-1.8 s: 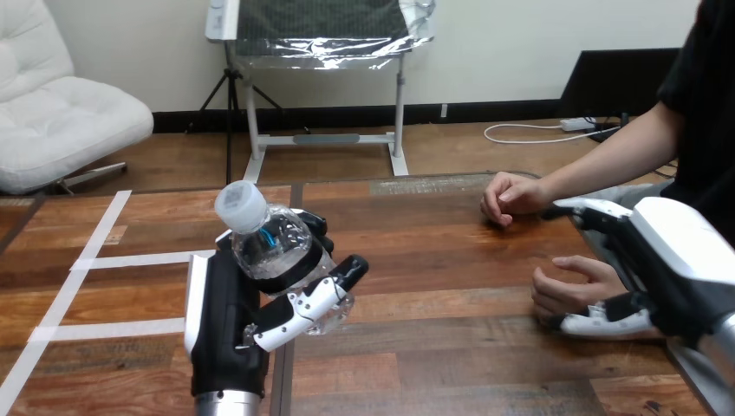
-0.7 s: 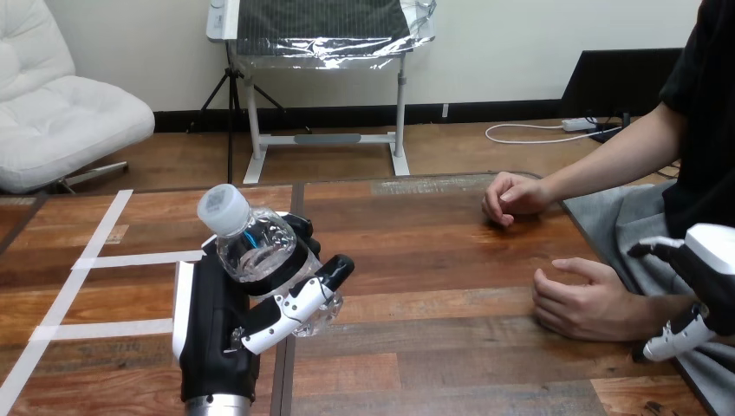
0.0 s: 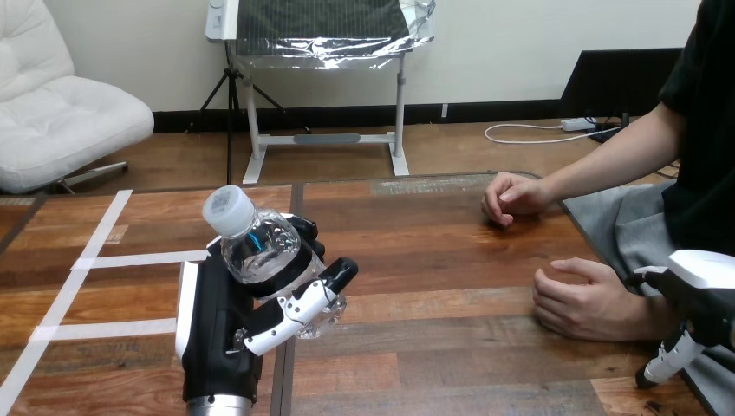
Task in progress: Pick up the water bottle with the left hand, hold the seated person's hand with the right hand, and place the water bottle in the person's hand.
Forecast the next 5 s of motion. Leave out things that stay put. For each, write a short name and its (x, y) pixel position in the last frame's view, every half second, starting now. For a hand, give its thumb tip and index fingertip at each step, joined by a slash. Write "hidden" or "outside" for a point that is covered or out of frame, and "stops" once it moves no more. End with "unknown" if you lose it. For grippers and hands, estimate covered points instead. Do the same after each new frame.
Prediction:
clear water bottle with black band: (274, 263) (267, 263) (260, 262) (260, 263) (260, 266) (258, 268) (258, 268) (255, 270) (251, 271) (248, 271) (245, 271)
left robot hand: (350, 265)/(311, 229) (344, 264)/(304, 227) (337, 264)/(297, 226) (336, 265)/(297, 227) (336, 268)/(297, 231) (334, 269)/(295, 232) (333, 269)/(293, 233) (330, 269)/(289, 233) (327, 270)/(286, 234) stops
right robot hand: (640, 380)/(627, 280) (644, 369)/(632, 278) (649, 358)/(638, 276) (652, 349)/(640, 277) (653, 345)/(642, 280) (652, 343)/(644, 282) (652, 343)/(644, 282) (651, 341)/(646, 282) (650, 340)/(647, 282) (650, 339)/(648, 282) (643, 337)/(641, 274)
human hand (nearer the camera) on the right: (552, 264)/(537, 271) (552, 264)/(537, 271) (552, 264)/(537, 270) (550, 262)/(535, 268) (547, 258)/(534, 265) (545, 257)/(533, 263) (546, 255)/(534, 261) (546, 253)/(533, 258) (547, 253)/(534, 258) (549, 254)/(537, 259) (546, 248)/(534, 254)

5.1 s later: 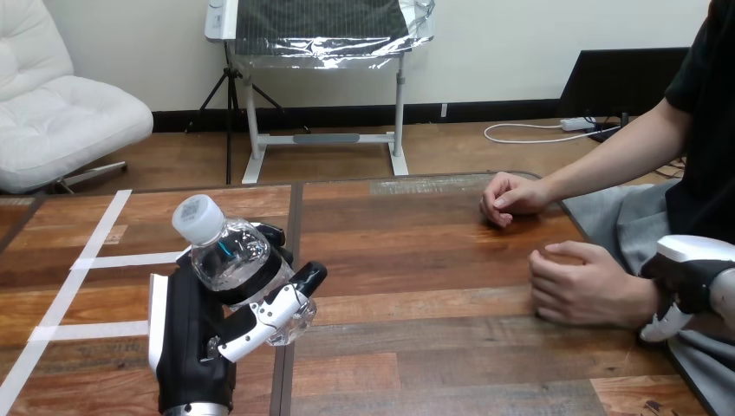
clear water bottle with black band: (245, 271) (246, 271) (274, 258) (301, 244) (336, 227) (376, 215) (407, 211) (431, 207) (442, 201) (443, 193) (444, 186)
left robot hand: (320, 269)/(280, 234) (320, 269)/(281, 234) (346, 262)/(307, 225) (372, 255)/(333, 215) (407, 243)/(368, 201) (445, 238)/(406, 191) (475, 238)/(434, 186) (498, 237)/(454, 182) (509, 232)/(463, 176) (511, 224)/(465, 169) (514, 217)/(466, 163)
right robot hand: (641, 337)/(640, 272) (628, 337)/(630, 267) (617, 328)/(622, 257) (606, 319)/(613, 247) (596, 311)/(604, 238) (580, 305)/(588, 231) (561, 303)/(567, 227) (543, 302)/(546, 225) (536, 302)/(536, 223) stops
human hand (nearer the camera) on the right: (546, 247)/(533, 253) (539, 244)/(527, 247) (528, 234)/(516, 237) (518, 224)/(505, 226) (499, 233)/(479, 251) (477, 240)/(457, 280) (469, 236)/(442, 287) (470, 232)/(424, 285) (471, 229)/(415, 280) (472, 226)/(413, 271) (473, 223)/(412, 264)

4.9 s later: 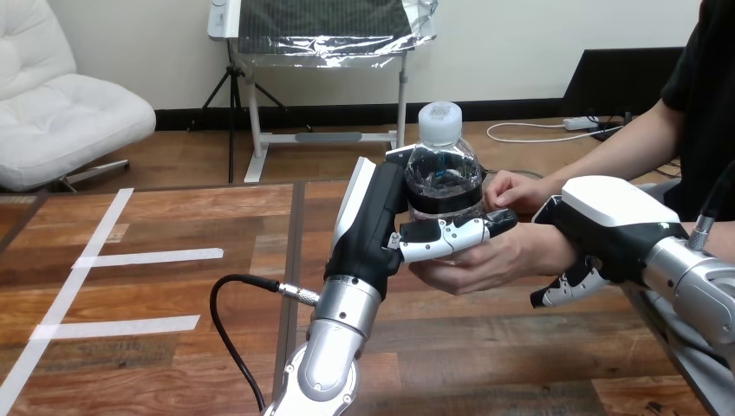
clear water bottle with black band: (444, 186) (444, 186) (464, 199) (481, 207) (485, 204) (490, 202) (485, 198) (478, 195) (473, 193) (475, 194) (482, 197)
left robot hand: (513, 217)/(466, 163) (514, 217)/(466, 163) (534, 231)/(475, 151) (550, 238)/(481, 138) (551, 230)/(479, 127) (552, 222)/(476, 116) (537, 216)/(464, 111) (517, 209)/(450, 109) (485, 219)/(434, 134) (433, 242)/(409, 180) (379, 252)/(378, 195)
right robot hand: (534, 300)/(533, 221) (538, 302)/(534, 217) (543, 305)/(524, 214) (545, 307)/(516, 212) (545, 307)/(516, 210) (544, 307)/(517, 208) (543, 307)/(517, 204) (541, 307)/(518, 199) (528, 311)/(513, 201) (504, 297)/(498, 196) (485, 248)/(481, 160)
human hand (nearer the camera) on the right: (473, 223)/(411, 264) (473, 222)/(414, 264) (487, 229)/(429, 270) (498, 234)/(441, 274) (500, 234)/(445, 273) (502, 233)/(448, 273) (497, 233)/(448, 270) (492, 232)/(447, 266) (488, 231)/(449, 261) (489, 232)/(453, 252) (495, 233)/(455, 244)

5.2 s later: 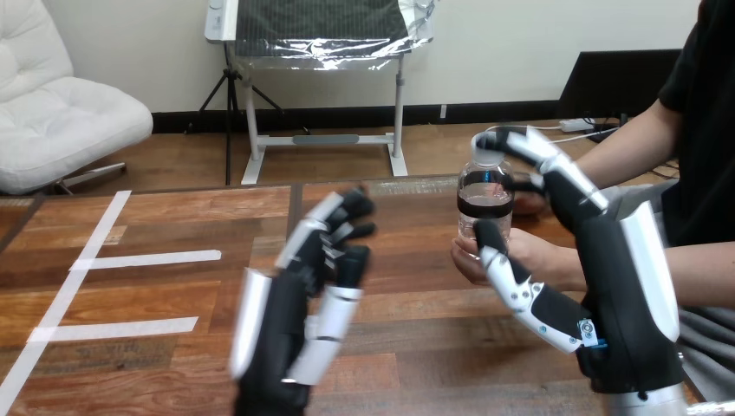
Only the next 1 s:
left robot hand: (359, 249)/(362, 191) (309, 252)/(318, 167) (299, 280)/(309, 202)
right robot hand: (482, 226)/(479, 140) (483, 215)/(470, 131) (456, 239)/(434, 161)

